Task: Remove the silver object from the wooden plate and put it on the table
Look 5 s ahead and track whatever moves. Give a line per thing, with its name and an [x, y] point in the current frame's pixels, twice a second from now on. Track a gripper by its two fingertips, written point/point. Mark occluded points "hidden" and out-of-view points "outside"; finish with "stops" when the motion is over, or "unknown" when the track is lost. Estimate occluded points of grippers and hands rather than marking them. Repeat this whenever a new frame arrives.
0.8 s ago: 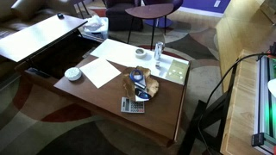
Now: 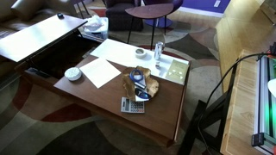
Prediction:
gripper: outside outside [194, 22]/[188, 30] [187, 31]/[181, 39] [164, 62]/[158, 70] [158, 66]/[151, 74] [154, 69]/[146, 77] [150, 78]/[142, 86] [144, 83]/[137, 90] [144, 82]/[137, 89] [143, 81]/[137, 86]

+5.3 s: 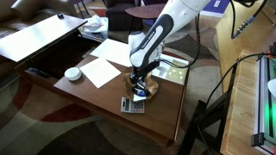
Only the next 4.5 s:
silver metal cylinder: [140, 85] [140, 86] [141, 81] [146, 68] [162, 74] [164, 77] [162, 77] stops
gripper: [143, 82]/[137, 86] [142, 84]/[137, 87] [139, 82]/[135, 84] [146, 66]/[142, 67] [164, 73]/[160, 73] [166, 78]/[162, 78] [164, 78]/[160, 79] [162, 78]/[158, 79] [164, 78]/[157, 79] [163, 71]/[152, 73]

